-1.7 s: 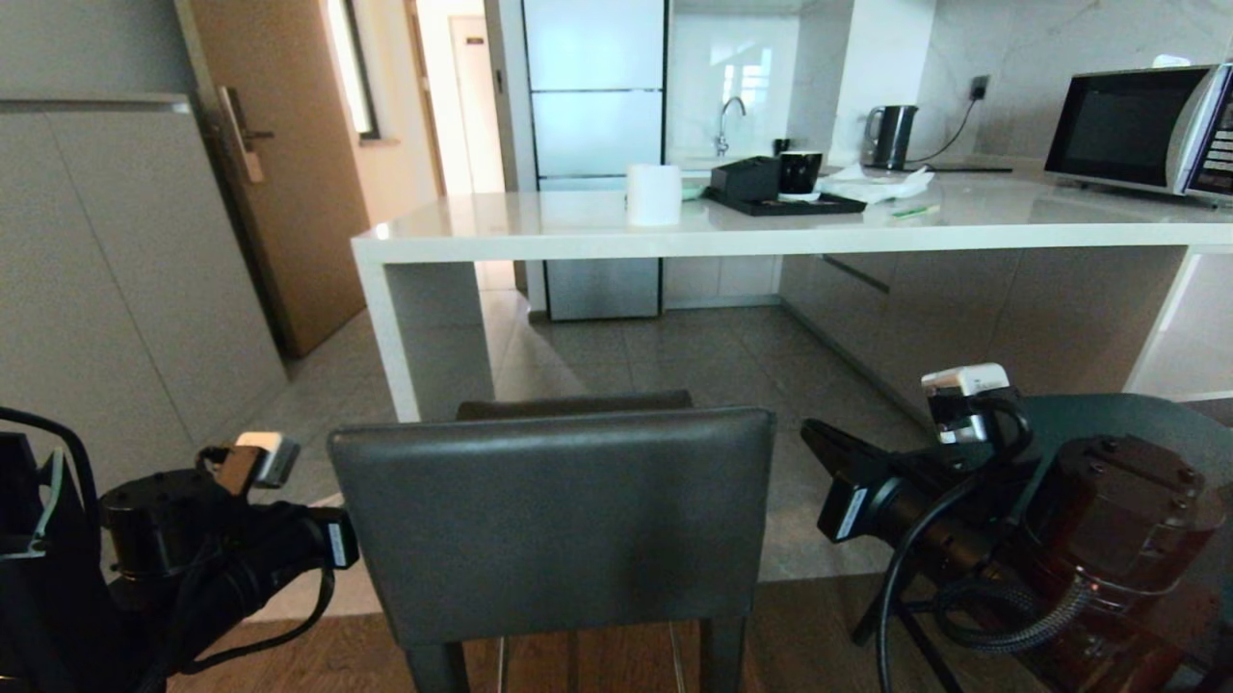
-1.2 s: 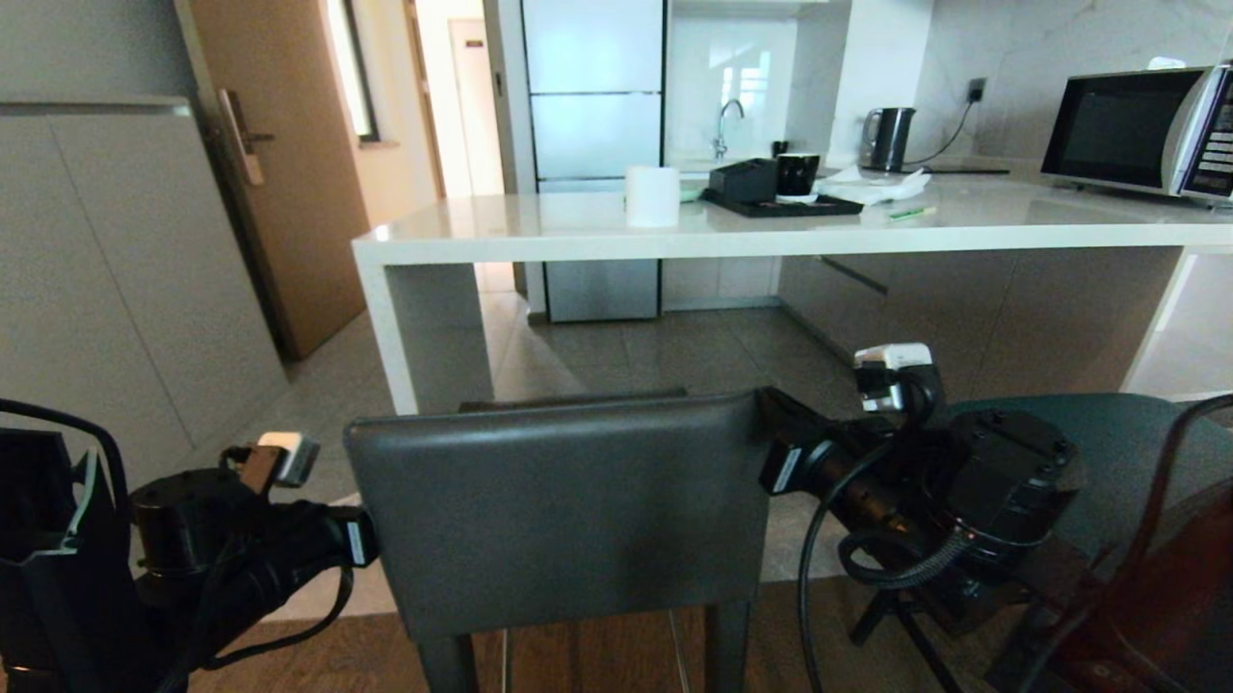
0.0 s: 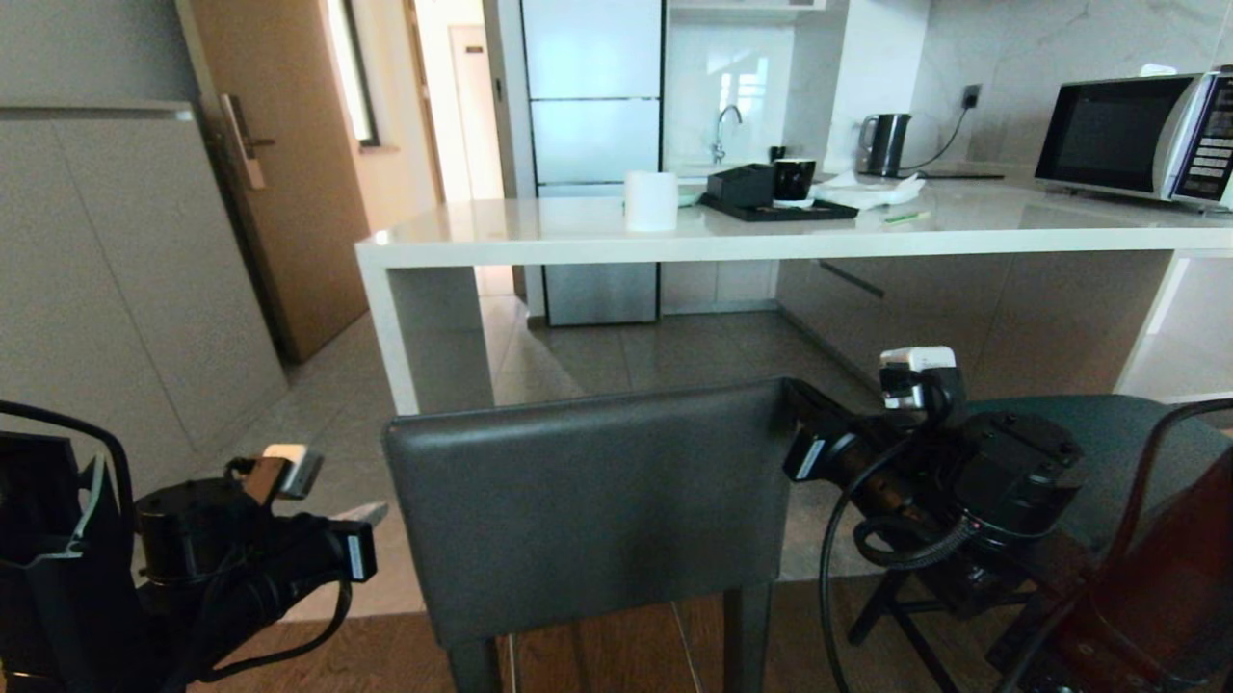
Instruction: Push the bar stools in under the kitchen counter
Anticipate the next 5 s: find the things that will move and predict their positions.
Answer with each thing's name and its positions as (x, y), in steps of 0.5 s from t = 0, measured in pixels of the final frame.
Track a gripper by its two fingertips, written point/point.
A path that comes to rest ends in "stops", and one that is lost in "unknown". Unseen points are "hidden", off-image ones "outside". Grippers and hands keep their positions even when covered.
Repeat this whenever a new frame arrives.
dark gray leather bar stool: (593, 533) (589, 540) (577, 544) (573, 543) (573, 543) (572, 543) (568, 543) (562, 544) (558, 545) (552, 549) (545, 547)
robot's left gripper: (386, 497)/(388, 497) (381, 489)/(383, 489) (381, 490)/(383, 490) (384, 487)/(387, 487) (363, 478)/(366, 478) (357, 477)/(360, 477) (357, 476)/(360, 476) (366, 471)/(368, 471) (376, 474)/(379, 474) (345, 489)/(347, 489) (381, 491)/(384, 492)
robot's right gripper: (790, 410)/(793, 409) (783, 416)/(786, 416) (740, 451)/(743, 450) (718, 483)/(721, 481) (763, 455)/(766, 454) (870, 428)/(872, 428) (794, 406)/(796, 405) (747, 430)/(749, 430) (740, 425)/(742, 424) stops

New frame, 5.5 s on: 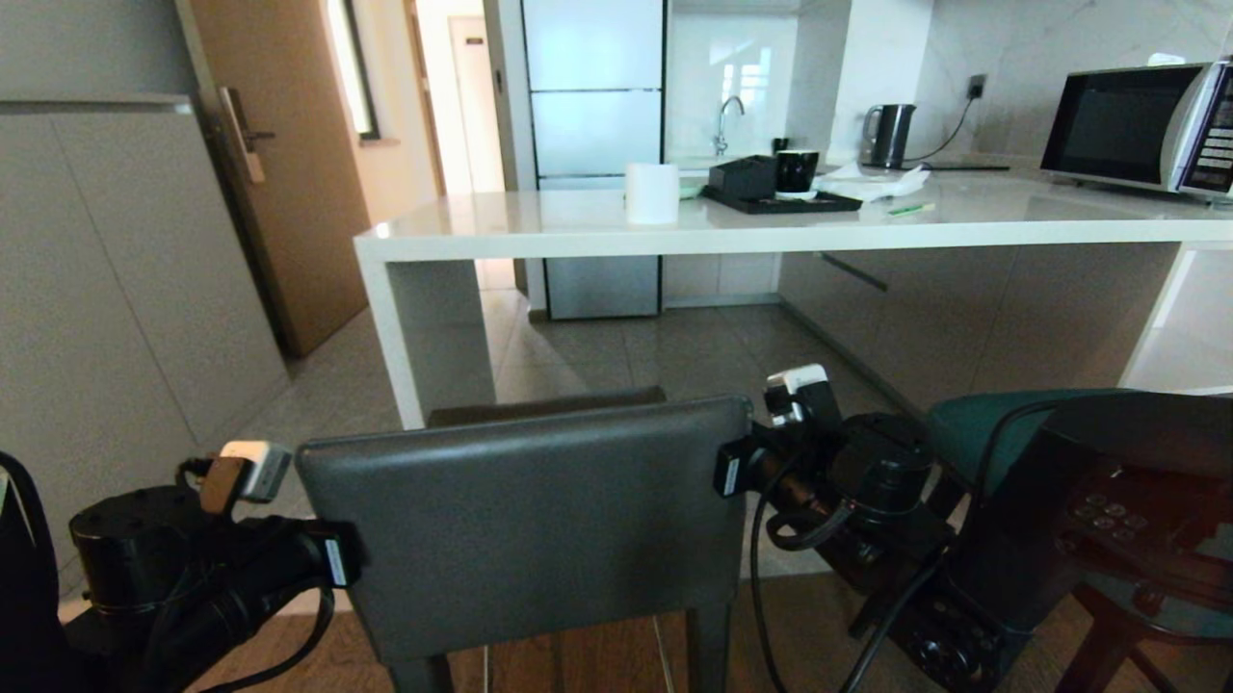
dark gray leather bar stool: (532, 543) (543, 541) (558, 528) (570, 516) stops
teal leather bar stool: (1098, 535) (1098, 535) (1098, 535) (1098, 535) (1098, 535) (1101, 539) (1115, 560) (1135, 585) (1162, 616) (1199, 657) (1205, 663)
robot's left gripper: (385, 496)/(387, 497) (397, 500)/(400, 501) (413, 473)/(416, 473) (428, 443)/(431, 443) (439, 447)/(441, 447) (441, 452)/(444, 452) stops
robot's right gripper: (706, 399)/(708, 398) (716, 399)/(719, 398) (734, 434)/(737, 434) (729, 442)/(731, 441) (727, 435)/(729, 435) stops

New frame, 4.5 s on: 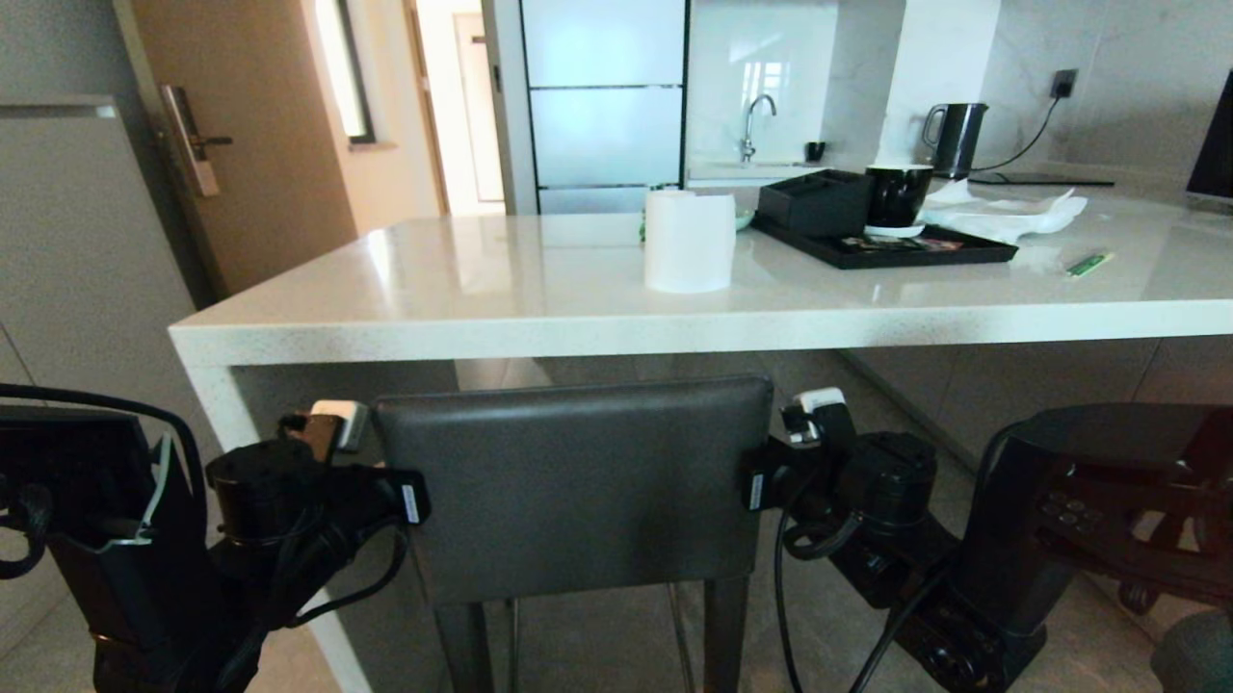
robot's left gripper: (447, 453)/(449, 453) (442, 459)/(445, 459) (411, 484)/(413, 484) (354, 489)/(357, 489) (259, 460)/(263, 460) (20, 469)/(25, 469) outside outside outside outside outside
robot's right gripper: (726, 426)/(729, 425) (727, 429)/(730, 429) (755, 426)/(757, 425) (834, 430)/(837, 430) (993, 421)/(997, 421) (1191, 399)/(1196, 398) outside outside outside outside outside

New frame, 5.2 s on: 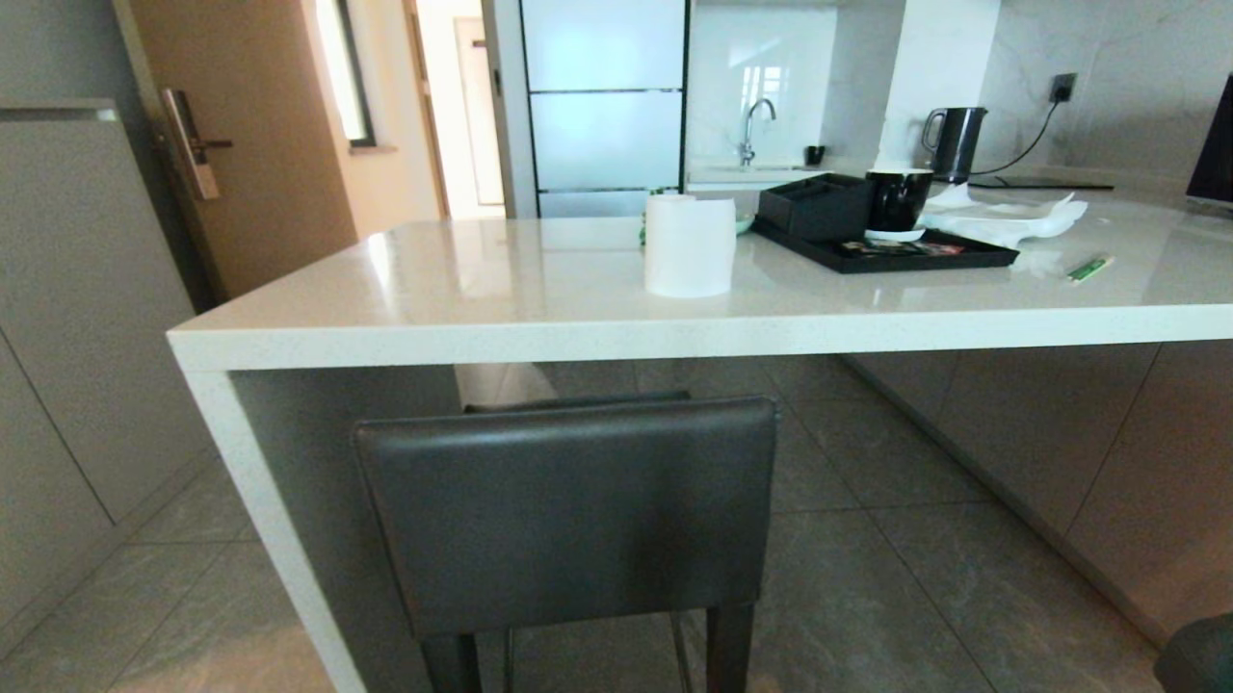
dark gray leather bar stool: (572, 531) (572, 531) (572, 531) (572, 531) (573, 528) (579, 502) (582, 472) (583, 463) stops
teal leather bar stool: (1198, 656) (1198, 656) (1198, 656) (1198, 656) (1195, 652) (1168, 617) (1135, 586) (1125, 575) (1117, 568) stops

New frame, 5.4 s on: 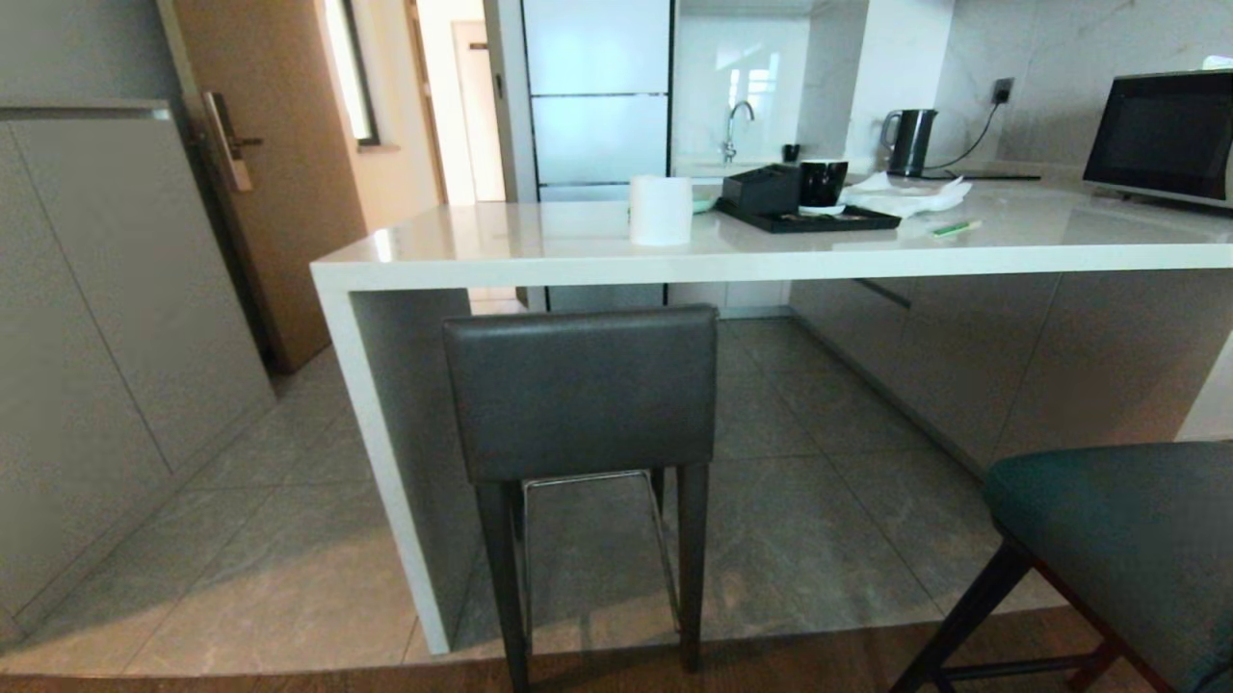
dark gray leather bar stool: (584, 456) (585, 436) (585, 422) (573, 420) (518, 423) (466, 423) (418, 423) (369, 422) (335, 421) (314, 420) (305, 421)
teal leather bar stool: (1117, 568) (1103, 550) (1092, 538) (1083, 538) (1057, 542) (1028, 547) (984, 550) (939, 553) (894, 555) (847, 556) (828, 556)

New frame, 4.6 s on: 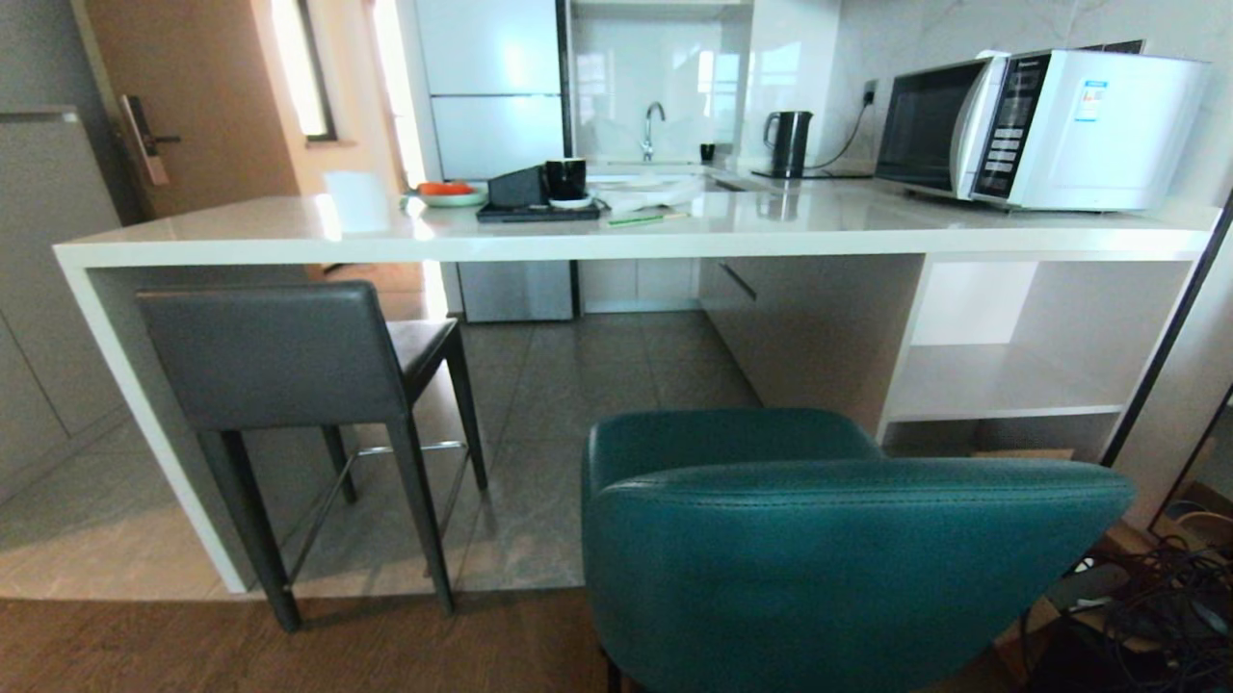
teal leather bar stool: (838, 556) (826, 556) (819, 556) (819, 556) (819, 556) (819, 556) (819, 556) (818, 556) (811, 554) (799, 552) (798, 552)
robot's left gripper: outside outside outside (175, 479)/(179, 479) (362, 445)/(366, 445) (379, 465)/(382, 465) (394, 467)/(397, 467) (452, 468)/(455, 469) (518, 484)/(522, 485) (539, 514)/(543, 515) (554, 508)/(558, 508)
robot's right gripper: outside outside outside (1195, 529)/(1199, 529) (1097, 465)/(1101, 465) (1062, 455)/(1066, 455) (1039, 467)/(1042, 467) (1035, 466)/(1038, 466) (1014, 465)/(1017, 465) (1005, 466)/(1008, 466) (992, 466)/(995, 466)

